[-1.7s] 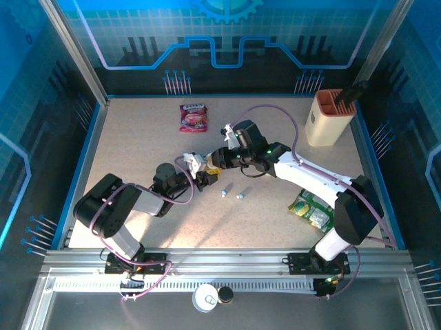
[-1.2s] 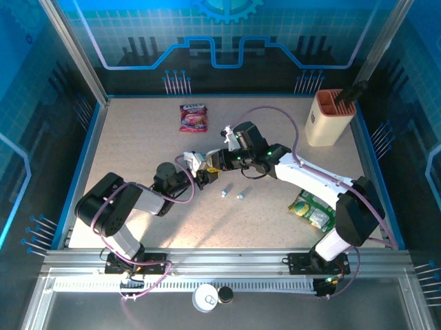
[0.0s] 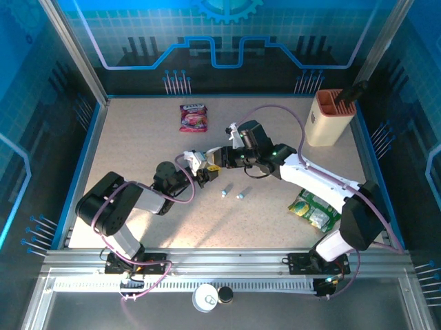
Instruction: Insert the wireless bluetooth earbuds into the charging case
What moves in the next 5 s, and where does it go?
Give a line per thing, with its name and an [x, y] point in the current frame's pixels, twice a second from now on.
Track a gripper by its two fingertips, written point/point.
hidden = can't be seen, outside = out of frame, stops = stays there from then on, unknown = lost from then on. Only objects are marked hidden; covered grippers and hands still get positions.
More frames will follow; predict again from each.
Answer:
robot's right gripper: [215, 159]/[221, 158] [214, 155]/[219, 155] [213, 154]/[218, 154] [214, 155]/[216, 155] [212, 157]/[215, 157] [211, 158]/[215, 157] [211, 161]/[218, 159] [212, 146]/[219, 145] [214, 156]/[220, 154] [221, 157]/[229, 160] [217, 157]/[219, 159]

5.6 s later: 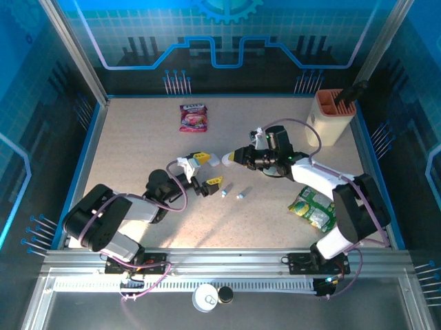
light blue earbud case: hidden [290, 169] [290, 169] [290, 169] [288, 168] [285, 167] [283, 167] [281, 166] [254, 167] [236, 174] [233, 177]
robot's left gripper: [211, 157]/[223, 177] [208, 161]/[221, 181] [208, 168]/[221, 188] [217, 172]/[228, 193] [217, 171]/[229, 192] [218, 171]/[230, 192] [219, 171]/[230, 192] [219, 171]/[230, 191] [206, 166]/[220, 180] [206, 174]/[215, 174] [219, 183]/[226, 182]
robot's right gripper: [232, 158]/[235, 160] [230, 158]/[234, 159] [235, 153]/[248, 154] [277, 162]/[296, 165] [278, 167]/[293, 168] [281, 164]/[298, 168] [278, 167]/[291, 170] [277, 166]/[286, 167] [245, 172]/[251, 166] [231, 183]/[233, 174] [224, 187]/[225, 178]

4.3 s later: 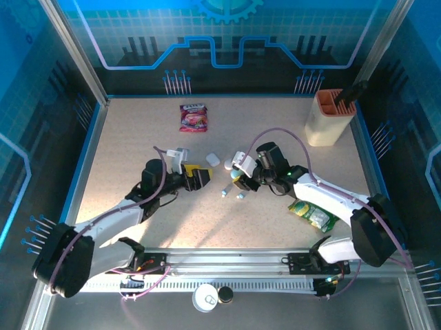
light blue earbud case: [237, 173] [234, 176] [231, 179] [229, 173] [229, 162] [225, 155] [226, 154] [230, 155] stops
robot's left gripper: [200, 168]/[212, 171] [214, 180]/[221, 179] [225, 183]/[228, 182] [225, 175]/[227, 174] [225, 163]/[227, 162] [223, 155]/[224, 154] [222, 156]/[229, 156] [216, 150]/[230, 170] [217, 147]/[229, 168] [224, 152]/[231, 171] [230, 154]/[234, 169]
robot's right gripper: [235, 179]/[239, 172] [226, 185]/[227, 177] [224, 188]/[225, 179] [228, 178]/[235, 162] [232, 150]/[234, 153] [228, 154]/[228, 156] [230, 153]/[230, 154] [235, 151]/[235, 153] [236, 158]/[237, 159] stops

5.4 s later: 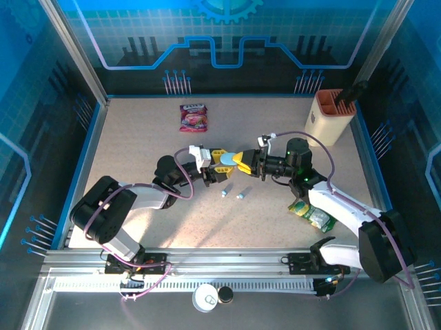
light blue earbud case: [229, 159] [230, 160] [230, 164] [228, 166] [228, 168] [227, 168] [227, 169] [224, 165] [217, 159] [212, 157] [210, 157]
robot's left gripper: [231, 156]/[234, 167] [232, 158]/[234, 167] [231, 165]/[232, 173] [231, 168]/[231, 176] [230, 171]/[230, 179] [230, 172]/[230, 180] [231, 172]/[231, 180] [229, 171]/[229, 179] [218, 159]/[221, 167] [213, 160]/[216, 168] [212, 160]/[215, 167]
robot's right gripper: [235, 159]/[235, 162] [235, 157]/[238, 165] [237, 164]/[246, 152] [233, 172]/[243, 154] [234, 160]/[246, 144] [234, 160]/[243, 146] [231, 168]/[236, 154] [231, 168]/[238, 152] [248, 172]/[261, 167] [241, 196]/[252, 195] [234, 205]/[245, 205]

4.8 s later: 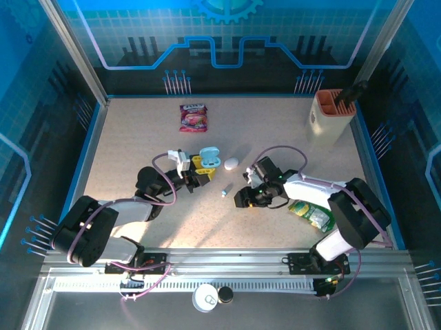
light blue earbud case: [210, 157] [209, 157] [209, 158] [207, 158] [205, 158] [201, 155] [194, 153] [187, 150] [185, 150] [189, 153] [207, 162]
robot's left gripper: [212, 160]/[215, 168] [212, 160]/[215, 167] [211, 161]/[214, 168] [210, 160]/[213, 168] [207, 158]/[210, 166] [206, 161]/[209, 168] [189, 151]/[195, 157] [187, 152]/[192, 157] [187, 152]/[193, 158] [192, 156]/[196, 162] [209, 165]/[212, 172]
robot's right gripper: [237, 205]/[247, 205] [235, 203]/[245, 204] [232, 195]/[242, 196] [233, 190]/[243, 190] [234, 193]/[245, 193] [232, 189]/[242, 188] [235, 190]/[245, 185] [239, 194]/[245, 190] [239, 193]/[243, 191] [249, 184]/[252, 182] [256, 177]/[259, 177]

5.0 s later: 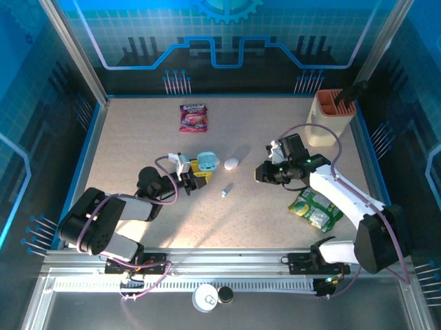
light blue earbud case: [207, 162] [220, 169] [222, 173] [221, 172] [217, 166] [211, 164] [205, 162] [202, 161] [204, 162] [210, 164] [215, 167]
light blue earbud: hidden [232, 177] [224, 176] [223, 176] [220, 171] [215, 169] [209, 167] [205, 166] [208, 167] [214, 167] hidden
robot's left gripper: [208, 165]/[212, 171] [222, 171]/[224, 179] [223, 176]/[224, 184] [223, 175]/[224, 183] [218, 169]/[220, 176] [203, 162]/[206, 170] [203, 163]/[206, 170] [203, 163]/[206, 170] [203, 163]/[206, 171] [210, 164]/[214, 172] [215, 167]/[220, 174]
robot's right gripper: [256, 177]/[259, 177] [235, 176]/[237, 176] [227, 175]/[229, 174] [224, 178]/[228, 176] [229, 174]/[236, 169] [227, 184]/[236, 184] [222, 188]/[228, 189] [220, 193]/[225, 193] [223, 193]/[225, 193] [229, 168]/[232, 168] [219, 163]/[222, 161]

